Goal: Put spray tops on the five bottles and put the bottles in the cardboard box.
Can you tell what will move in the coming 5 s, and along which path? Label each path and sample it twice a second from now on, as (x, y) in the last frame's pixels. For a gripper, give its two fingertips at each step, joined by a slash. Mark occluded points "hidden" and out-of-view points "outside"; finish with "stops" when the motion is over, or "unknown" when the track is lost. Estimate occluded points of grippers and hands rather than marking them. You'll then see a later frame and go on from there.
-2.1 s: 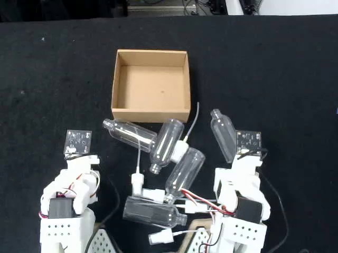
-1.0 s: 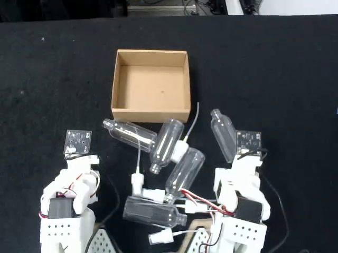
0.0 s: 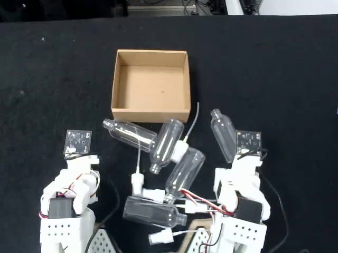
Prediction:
clear plastic bottle: (225, 136) (225, 136) (225, 136) (225, 136) (225, 136) (226, 135) (229, 131) (226, 133) hidden hidden hidden
left gripper: (84, 164)/(78, 164) (84, 164)/(78, 164) (84, 164)/(78, 164) (84, 164)/(78, 164) (84, 164)/(78, 164) (79, 159)/(73, 159) (64, 132)/(52, 134) (87, 122)/(60, 128) (89, 125)/(64, 128) (90, 128)/(67, 128) (91, 129)/(69, 128)
right gripper: (239, 162)/(246, 163) (239, 162)/(246, 163) (239, 162)/(246, 163) (239, 162)/(246, 163) (239, 162)/(246, 163) (240, 158)/(248, 159) (247, 136)/(259, 137) (249, 117)/(263, 114) (234, 124)/(253, 117) (219, 131)/(242, 120) (214, 133)/(234, 123)

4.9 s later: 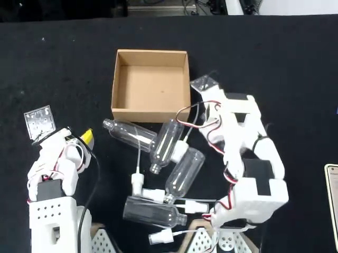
clear plastic bottle: hidden (222, 121) (155, 125) (233, 134) (250, 138) (278, 148) (296, 147) (301, 147) stops
white spray top with tube: (166, 236) (166, 236) (165, 241) (166, 244) (166, 244) (166, 244) (166, 244) hidden hidden hidden hidden
clear plastic bottle: (154, 213) (154, 213) (154, 213) (154, 213) (154, 213) (154, 213) hidden (154, 211) (153, 205) stops
clear plastic bottle: (184, 174) (184, 174) (184, 174) (184, 174) (184, 174) (184, 174) (184, 174) (185, 173) (188, 166) stops
white spray top with tube: (160, 196) (160, 196) (160, 196) (160, 196) (160, 196) (160, 196) hidden (160, 195) (160, 188) stops
white spray top with tube: (192, 207) (192, 207) (192, 207) (192, 207) (192, 207) (192, 207) hidden (192, 206) (192, 197) stops
left gripper: (91, 129)/(69, 128) (91, 129)/(70, 128) (60, 127)/(39, 126) (81, 126)/(59, 124) (93, 133)/(74, 130) (148, 192)/(142, 175) (168, 238)/(170, 219) (162, 248)/(166, 228) (158, 247)/(162, 227) (157, 249)/(161, 231) (157, 249)/(161, 234)
right gripper: (214, 135)/(235, 125) (213, 122)/(232, 114) (145, 127)/(163, 115) (223, 126)/(244, 125) (240, 130)/(261, 133) (269, 140)/(289, 147) (288, 139)/(307, 148) (293, 139)/(313, 148) stops

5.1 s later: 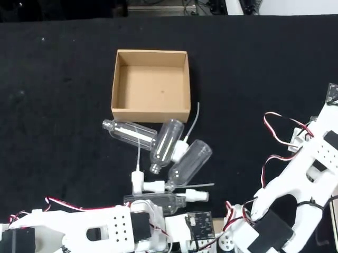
clear plastic bottle: (302, 148) (302, 148) (302, 148) (302, 148) (298, 143) (279, 133) (250, 120) (226, 110) stops
white spray top with tube: hidden hidden hidden hidden (162, 161) (138, 153) (99, 139) (69, 131) (76, 145) (73, 137) (66, 124)
left gripper: (157, 249)/(161, 234) (160, 248)/(162, 235) (159, 245)/(161, 236) (159, 243)/(160, 235) (157, 192)/(153, 185) (136, 166)/(128, 157) (101, 155)/(90, 144) (74, 150)/(60, 137) (72, 163)/(62, 154) (65, 151)/(57, 144) (58, 133)/(50, 127)
right gripper: (294, 139)/(314, 149) (294, 139)/(313, 149) (294, 139)/(313, 149) (294, 139)/(313, 149) (290, 134)/(310, 142) (271, 123)/(291, 129) (241, 109)/(262, 111) (217, 97)/(238, 97) stops

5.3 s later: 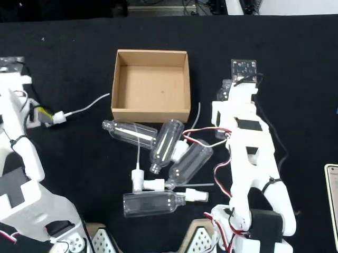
clear plastic bottle: (226, 110) (226, 110) (226, 110) (226, 110) (226, 110) (226, 110) (226, 110) (227, 109) (218, 105) (196, 96) (178, 90)
white spray top with tube: (62, 116) (62, 116) (62, 117) (60, 121) hidden (51, 130) hidden hidden hidden hidden (113, 43)
left gripper: (53, 122)/(45, 117) (53, 130)/(46, 113) (54, 133)/(47, 113) (53, 127)/(48, 116) (57, 127)/(48, 123) (61, 131)/(48, 127) (60, 131)/(49, 127) (52, 106)/(42, 103) (57, 69)/(48, 68) (90, 36)/(80, 37) (116, 12)/(106, 14)
right gripper: (217, 97)/(238, 96) (217, 97)/(238, 96) (217, 97)/(238, 96) (217, 97)/(238, 96) (217, 97)/(238, 96) (217, 97)/(238, 96) (217, 97)/(238, 96) (218, 96)/(239, 96) (208, 93)/(230, 92) (184, 88)/(206, 85) (165, 86)/(187, 80)

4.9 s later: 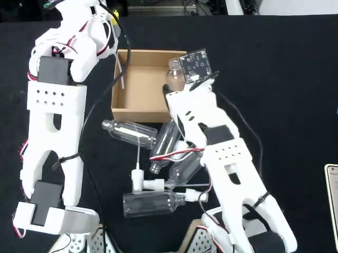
clear plastic bottle: (178, 88) (178, 91) (177, 94) (172, 101) (168, 103) (168, 103) (168, 103) (168, 103) (191, 93) (205, 74) (217, 69)
white spray top with tube: (113, 42) (117, 37) (118, 33) (126, 35) (129, 35) (130, 35) (140, 47) (154, 64) (195, 59) (215, 41) (227, 39)
left gripper: (116, 11)/(106, 13) (124, 14)/(109, 17) (125, 14)/(107, 18) (133, 17)/(113, 22) (136, 15)/(115, 20) (137, 16)/(116, 20) (146, 27)/(123, 30) (159, 44)/(131, 44) (122, 58)/(95, 62) (92, 76)/(71, 85) (90, 85)/(71, 93)
right gripper: (165, 84)/(187, 79) (164, 86)/(188, 81) (163, 89)/(188, 84) (157, 96)/(182, 90) (154, 99)/(178, 93) (154, 99)/(178, 93) (154, 99)/(178, 93) (154, 99)/(178, 93) (178, 82)/(205, 82) (193, 62)/(219, 66) (206, 60)/(231, 64)

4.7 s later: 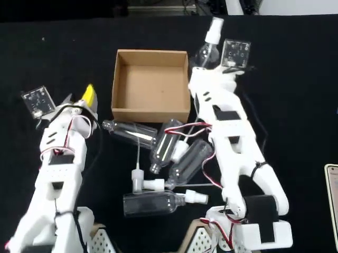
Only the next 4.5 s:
clear plastic bottle: (204, 65) (226, 71) (248, 77) (270, 83) (287, 87) (286, 91) (284, 94) (284, 97) (287, 101) (289, 102)
white spray top with tube: (213, 34) (236, 41) (258, 49) (280, 56) (303, 61) (302, 64) (300, 68) (299, 73) (306, 78) (308, 79)
right gripper: (192, 56)/(218, 60) (215, 62)/(239, 66) (238, 68)/(261, 73) (261, 73)/(283, 80) (278, 75)/(300, 85) (277, 78)/(299, 89) (275, 81)/(297, 92) (274, 86)/(297, 96) (273, 91)/(305, 103) (279, 87)/(318, 101)

